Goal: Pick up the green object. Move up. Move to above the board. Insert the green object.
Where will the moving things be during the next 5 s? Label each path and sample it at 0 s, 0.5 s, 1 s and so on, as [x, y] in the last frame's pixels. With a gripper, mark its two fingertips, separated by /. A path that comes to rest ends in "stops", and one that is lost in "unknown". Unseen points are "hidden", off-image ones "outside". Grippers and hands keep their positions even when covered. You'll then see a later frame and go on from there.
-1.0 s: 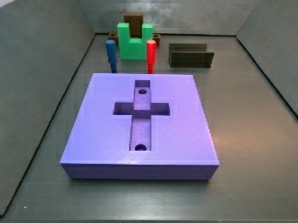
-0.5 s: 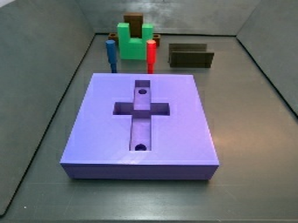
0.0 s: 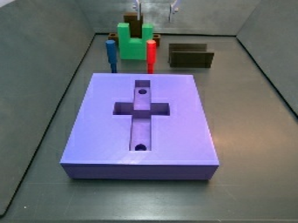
gripper: [169, 20]/[140, 18] [167, 27]/[139, 24] [165, 35]/[138, 32] [157, 36]/[145, 35] [157, 36]/[144, 35] [157, 35]/[145, 34] [156, 35]/[144, 34] [158, 9]/[144, 8] outside outside outside

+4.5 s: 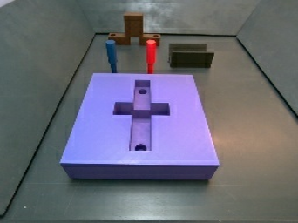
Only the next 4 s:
green U-shaped block: hidden hidden hidden hidden hidden [155, 50] [152, 64] [149, 78] [147, 86]
gripper: outside outside outside outside [188, 6]/[159, 7] [195, 46]/[169, 46] [186, 66]/[161, 67] [182, 69]/[158, 70] [180, 78]/[157, 79]

